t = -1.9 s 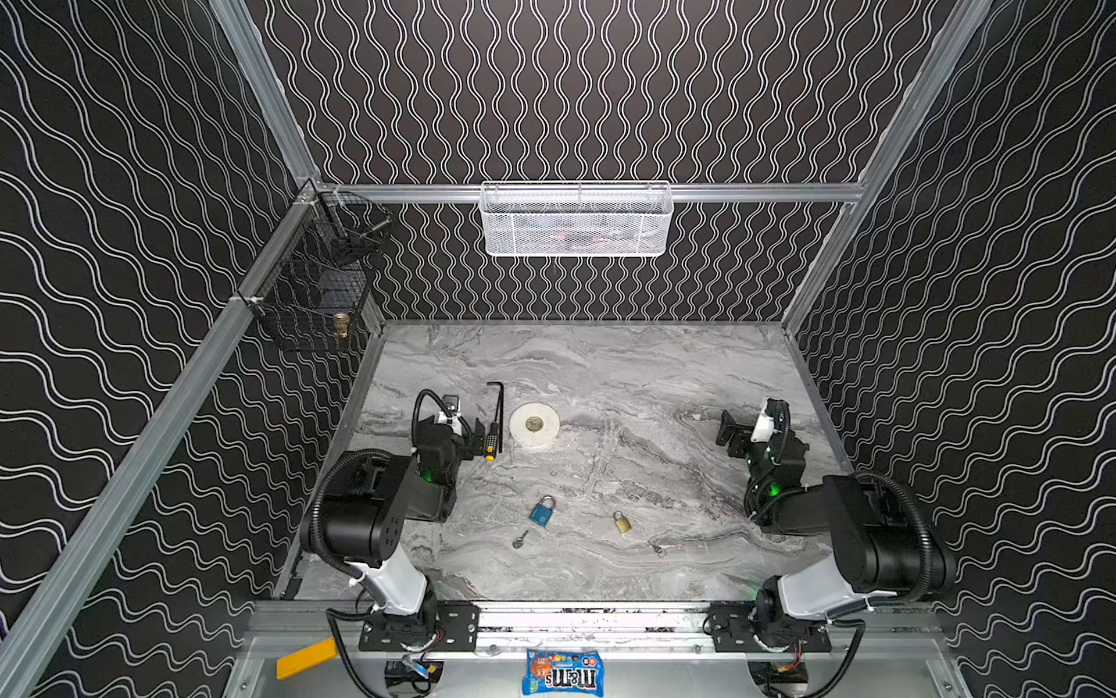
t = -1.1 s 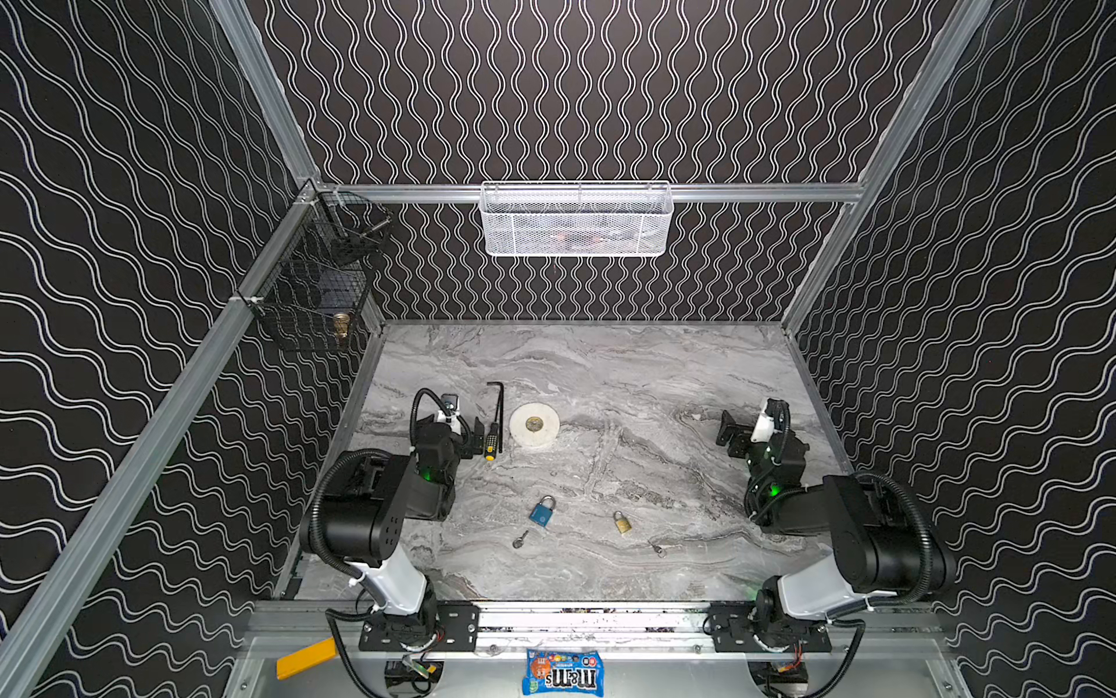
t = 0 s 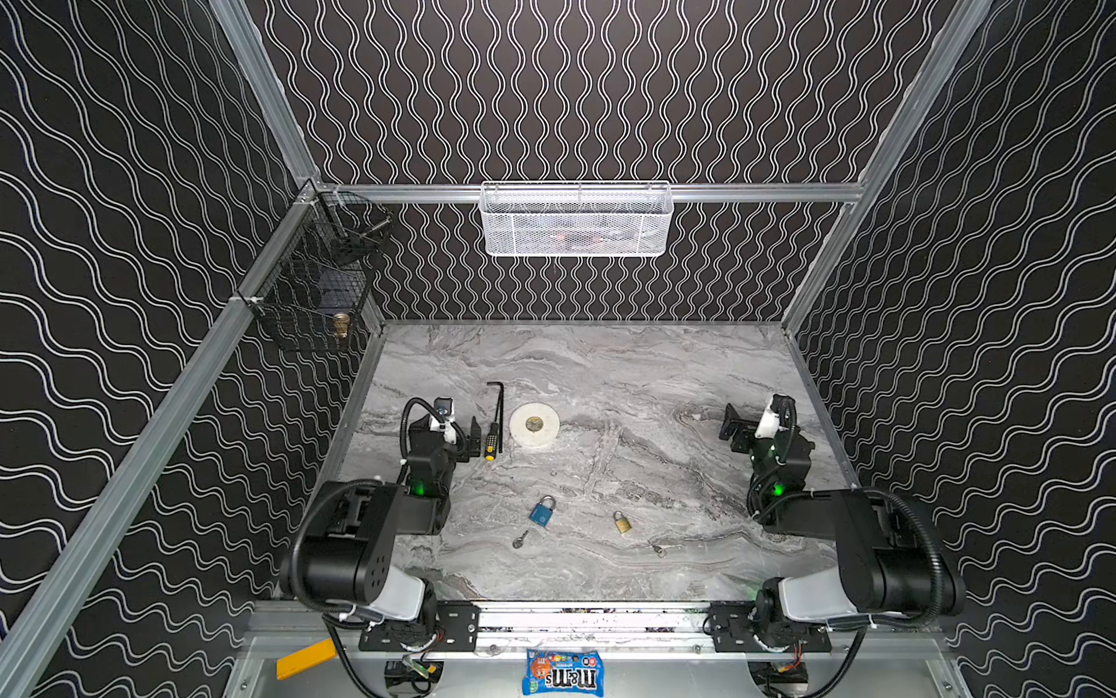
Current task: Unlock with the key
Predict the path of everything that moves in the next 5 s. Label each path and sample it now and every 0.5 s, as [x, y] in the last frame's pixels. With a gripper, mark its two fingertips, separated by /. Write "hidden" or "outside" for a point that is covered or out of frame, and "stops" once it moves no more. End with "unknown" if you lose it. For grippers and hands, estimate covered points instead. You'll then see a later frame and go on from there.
left gripper: [478, 424]/[473, 417] [471, 424]/[467, 398] [473, 433]/[460, 405] [500, 447]/[488, 429] [551, 503]/[555, 478] [584, 552]/[597, 519] [595, 562]/[608, 527] stops
right gripper: [720, 436]/[729, 405] [732, 415]/[743, 380] [725, 429]/[725, 403] [692, 452]/[678, 432] [664, 496]/[649, 480] [656, 536]/[656, 508] [662, 556]/[664, 527] [660, 558]/[661, 530] [655, 557]/[655, 531] [651, 557]/[651, 532] [649, 557]/[649, 538]

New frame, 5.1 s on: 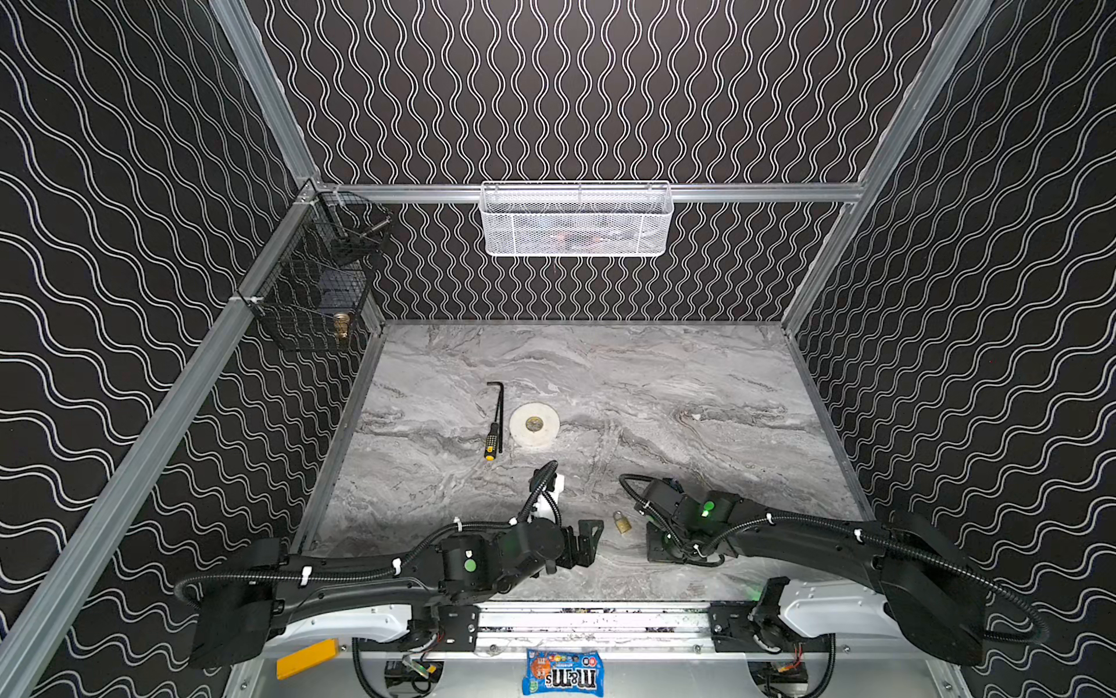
left gripper: [591, 560]/[603, 522] [589, 555]/[603, 517] [594, 541]/[606, 506] [596, 524]/[606, 494] [598, 509]/[605, 485] [597, 507]/[604, 482] [594, 502]/[602, 479] [595, 471]/[602, 457] [605, 464]/[612, 455] stops
right gripper: [649, 557]/[649, 539] [650, 555]/[652, 543] [639, 538]/[639, 527] [622, 521]/[621, 514] [608, 508]/[606, 502] [606, 506]/[604, 501] [604, 502]/[602, 498] [603, 490]/[602, 485] [614, 476]/[612, 471] stops

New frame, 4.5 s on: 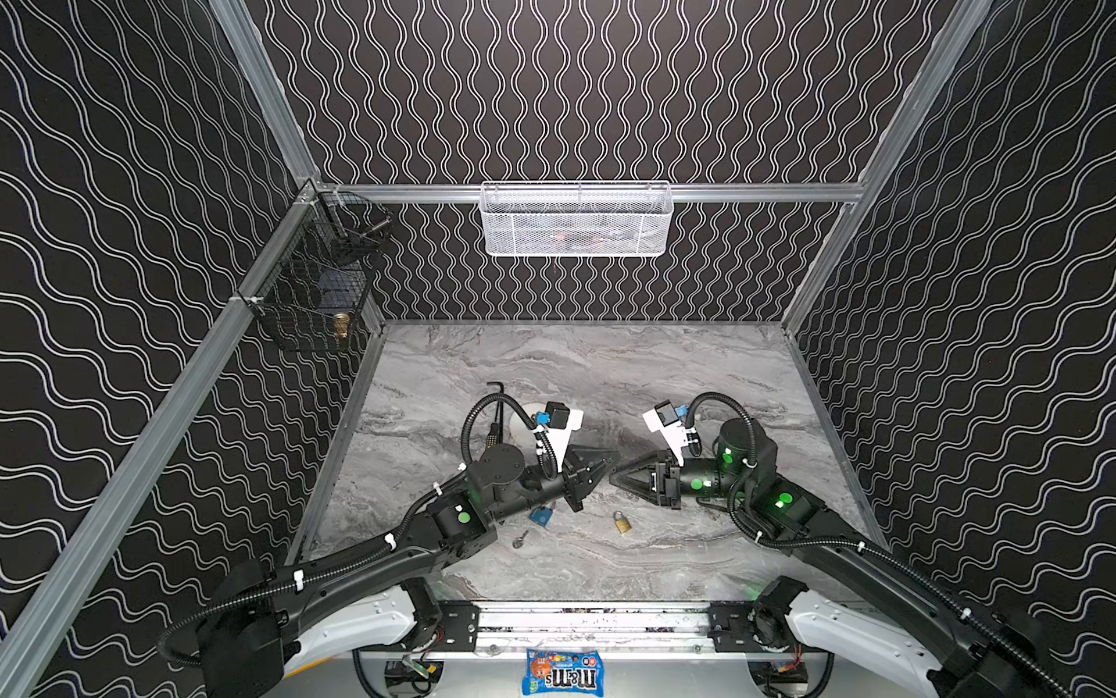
small silver key: hidden hidden hidden hidden [621, 450] [630, 445] [647, 437] [663, 429] stops
left gripper: [612, 462]/[619, 454] [613, 462]/[619, 454] [613, 462]/[619, 454] [614, 461]/[619, 453] [617, 460]/[621, 452] [621, 479]/[624, 468] [624, 512]/[626, 496] [628, 544]/[628, 523] [641, 544]/[641, 521] [635, 546]/[635, 521] [630, 538]/[630, 515]
right gripper: [610, 480]/[609, 475] [611, 478]/[610, 472] [612, 476]/[611, 470] [612, 475]/[612, 469] [618, 465]/[618, 460] [631, 455]/[631, 450] [646, 448]/[646, 443] [661, 441]/[661, 436] stops

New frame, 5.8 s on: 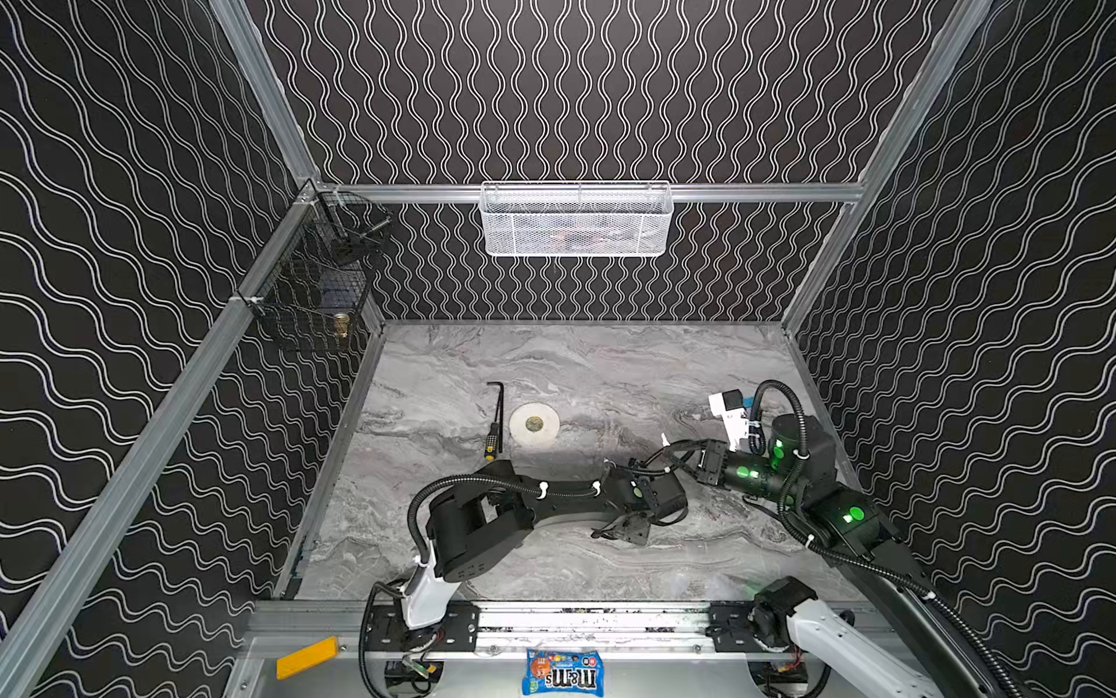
small silver key: [664, 441] [664, 441] [663, 441] [663, 441] [667, 437] [671, 433] [660, 461] [627, 488] [609, 489] hidden hidden
left gripper: [628, 532]/[628, 515] [627, 531]/[627, 515] [626, 530]/[625, 516] [626, 528]/[624, 516] [624, 524]/[623, 512] [623, 521]/[621, 509] [612, 487]/[611, 475] [610, 468]/[609, 456] [609, 467]/[607, 454] [604, 469]/[602, 456] [601, 470]/[599, 458]
right gripper: [664, 452]/[664, 447] [664, 452]/[664, 447] [663, 452]/[663, 447] [663, 451]/[663, 446] [666, 448]/[666, 443] [669, 446]/[669, 440] [659, 470]/[659, 465] [628, 493]/[628, 488] [602, 491]/[602, 486] [589, 484]/[589, 479] [586, 481]/[588, 475]

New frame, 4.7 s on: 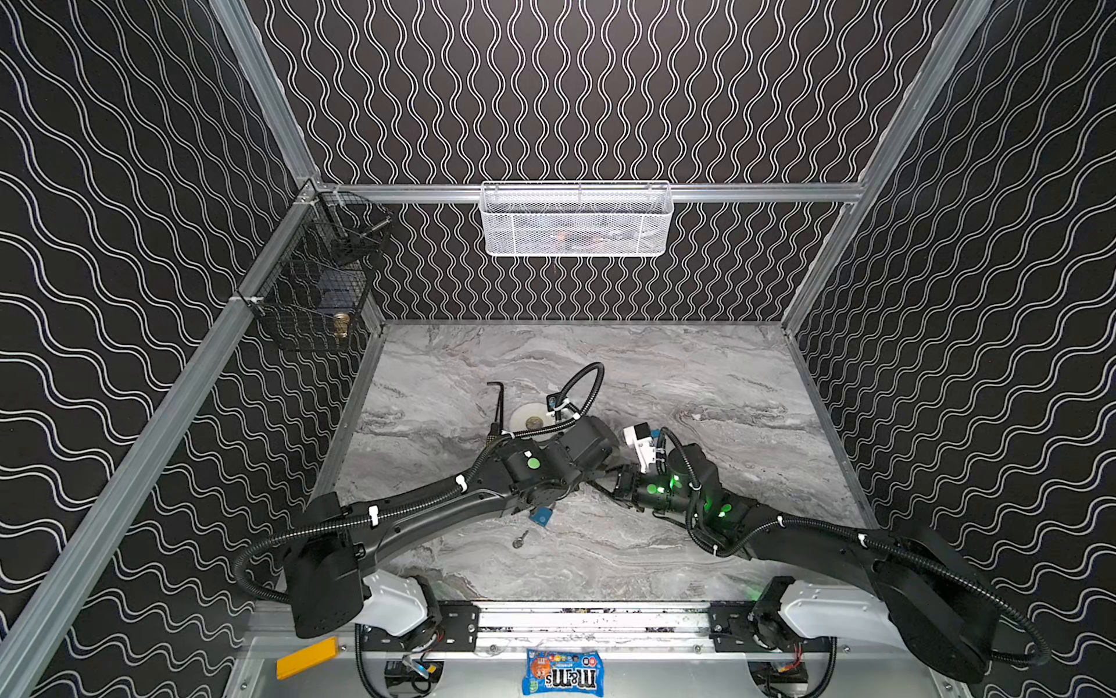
right gripper: [586, 482]/[588, 476] [586, 480]/[588, 475] [589, 480]/[591, 475] [595, 481]/[596, 475] [595, 483]/[598, 474] [598, 483]/[602, 473] [599, 483]/[603, 473] [598, 480]/[606, 469] [600, 479]/[611, 466] [605, 482]/[612, 466] [609, 485]/[614, 466]

